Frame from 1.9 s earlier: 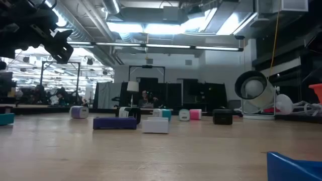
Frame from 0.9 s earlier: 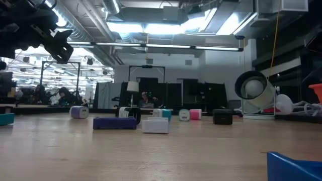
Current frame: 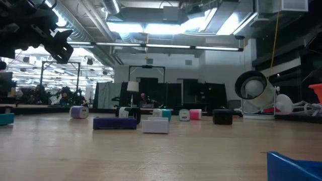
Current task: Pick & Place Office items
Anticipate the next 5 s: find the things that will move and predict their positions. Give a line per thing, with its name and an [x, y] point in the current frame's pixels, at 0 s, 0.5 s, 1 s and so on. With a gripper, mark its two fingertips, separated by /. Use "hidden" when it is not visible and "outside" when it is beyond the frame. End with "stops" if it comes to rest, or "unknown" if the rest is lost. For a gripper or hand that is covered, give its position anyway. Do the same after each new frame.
robot's left gripper: [72, 32]/[55, 15] [87, 31]/[78, 16] outside [76, 5]/outside [85, 24]/[82, 9] [86, 29]/[84, 16] [88, 35]/[87, 22] [89, 39]/[88, 26] [87, 42]/[87, 29] [87, 42]/[86, 29] [85, 23]/[88, 13]
robot's right gripper: outside outside outside outside [258, 40]/[261, 60] [256, 21]/[255, 43] [257, 28]/[260, 48] [254, 30]/[257, 51] [250, 27]/[251, 49] [255, 34]/[259, 53] outside/[250, 4]

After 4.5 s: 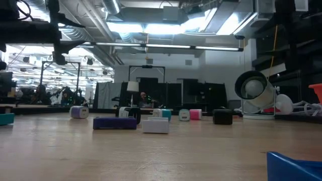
robot's left gripper: [87, 42]/[86, 29] [85, 23]/[88, 13] [72, 43]/[59, 36] [52, 60]/[41, 52] [31, 74]/[5, 68] [3, 99]/outside outside outside outside [16, 103]/[17, 101] outside
robot's right gripper: [255, 34]/[259, 53] outside/[250, 4] outside outside outside outside outside outside outside outside outside

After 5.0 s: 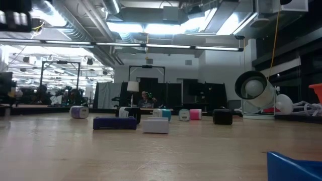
robot's left gripper: outside outside outside outside [109, 39]/[115, 15] [130, 69]/[127, 58] [120, 91]/[124, 83] [112, 115]/[113, 116] [104, 134]/[106, 139] [127, 89]/[134, 81] outside

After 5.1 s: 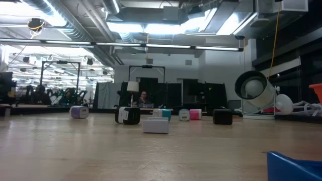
blue box: [297, 169] [297, 169] [297, 169] [297, 169] [297, 169] [297, 169] [297, 169] [297, 169] [297, 169] [299, 167] [306, 161]
robot's left gripper: outside outside outside outside [155, 28]/[161, 4] [210, 72]/[212, 59] [236, 64]/[248, 43] [268, 67]/[310, 26] [288, 82]/outside [318, 111]/outside outside

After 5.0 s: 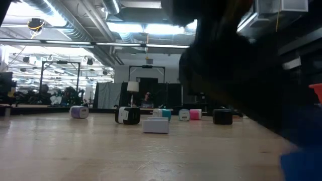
blue box: [306, 161] [302, 172] [291, 167] [306, 165] [237, 151] [171, 137] [171, 137] [170, 136] hidden hidden hidden
robot's left gripper: outside outside outside outside [200, 153]/[202, 153] [163, 124]/[171, 121] [163, 115]/[188, 107] [149, 150]/[168, 163] [162, 144]/[178, 144] outside outside

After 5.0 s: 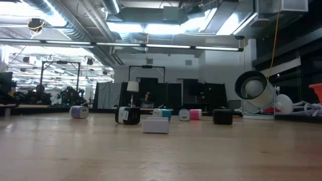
robot's left gripper: outside outside outside [67, 16]/outside [116, 79]/[145, 70] [144, 108]/[178, 105] [140, 119]/[174, 120] [133, 134]/[170, 137] [152, 135]/[172, 136] [177, 47]/[194, 37] outside

